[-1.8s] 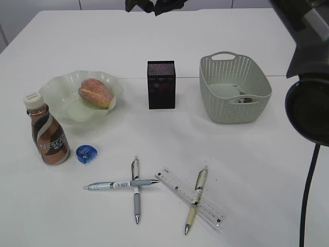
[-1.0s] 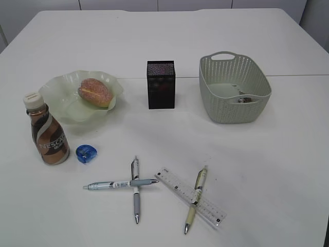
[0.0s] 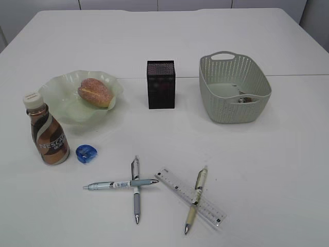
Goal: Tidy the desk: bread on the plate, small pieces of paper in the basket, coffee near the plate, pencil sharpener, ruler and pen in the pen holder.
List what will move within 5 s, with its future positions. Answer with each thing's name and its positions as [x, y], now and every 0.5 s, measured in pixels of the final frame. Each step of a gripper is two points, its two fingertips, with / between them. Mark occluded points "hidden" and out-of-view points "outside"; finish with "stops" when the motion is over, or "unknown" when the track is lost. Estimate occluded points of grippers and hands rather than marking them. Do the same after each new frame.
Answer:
robot's right gripper: outside outside [204, 24]/[230, 7] [216, 63]/[239, 55] [207, 78]/[230, 74] [199, 86]/[221, 81] [159, 101]/[180, 94] [125, 125]/[145, 115] [104, 131]/[122, 121] [86, 139]/[103, 127] [83, 151]/[100, 138]

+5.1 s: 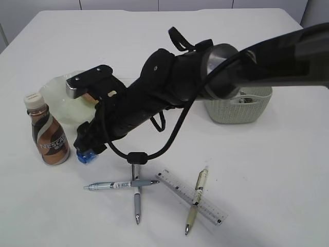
robot's right gripper: [78, 147]/[97, 132] [70, 145]/[88, 131] [71, 141]/[89, 127] [72, 143]/[90, 129] [74, 155]/[91, 140] [73, 153]/[91, 139] [74, 156]/[92, 142] [74, 157]/[91, 143] [76, 158]/[93, 143] [68, 162]/[84, 146] [71, 166]/[87, 149]

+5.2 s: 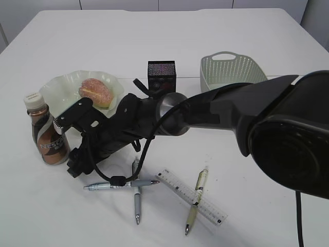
blue pencil sharpener: hidden hidden hidden hidden hidden [127, 108] [151, 71] [160, 54] [161, 46] hidden hidden
robot's right gripper: [72, 165]/[87, 149] [73, 168]/[83, 157] [82, 171]/[91, 161] [91, 168]/[100, 158] [100, 157]/[112, 148] [114, 113]/[127, 105] [139, 74]/[153, 70] [147, 48]/[160, 43] [153, 54]/[165, 50] [153, 70]/[164, 66] [152, 67]/[165, 64]

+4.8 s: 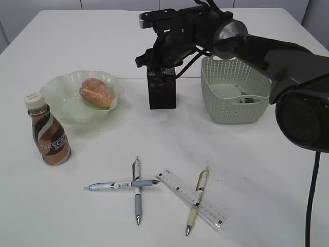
robot's right gripper: [151, 68]/[163, 65] [154, 67]/[167, 64] [156, 57]/[170, 54] [171, 27]/[188, 24] outside [170, 80]/[188, 74] [148, 133]/[165, 121] [166, 166]/[182, 152] [171, 189]/[187, 172] [169, 193]/[185, 175] [173, 198]/[188, 180]

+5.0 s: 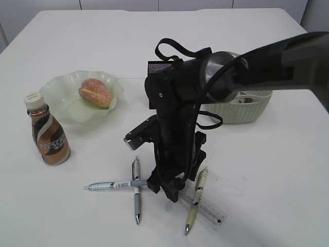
clear plastic ruler: [191, 198] [191, 198] [191, 198] [191, 198] [188, 191] [184, 185] [185, 175] [193, 162] [202, 149] [181, 86] [165, 35]
robot's right gripper: [173, 198]/[188, 180] [174, 201]/[188, 182] [175, 200]/[190, 181] [177, 203]/[191, 184] [180, 198]/[187, 188] [174, 187]/[182, 178] [171, 180]/[179, 171] [173, 158]/[183, 149] [187, 147]/[198, 137] [171, 86]/[184, 75] [163, 18]/[177, 12]

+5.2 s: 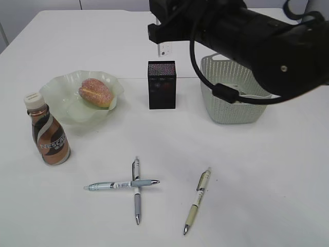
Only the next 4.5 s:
clear plastic ruler: [163, 23] [164, 30] [164, 37] [164, 44] [163, 56] [161, 68] [160, 76] [160, 76] hidden hidden
robot's right gripper: [156, 3]/outside [151, 15]/[163, 11] [147, 38]/[157, 35] [160, 45]/[170, 42] [161, 48]/[170, 45] [159, 48]/[173, 44] [159, 41]/[174, 38] [163, 40]/[179, 37] [118, 98]/[129, 84] [95, 164]/[102, 145]

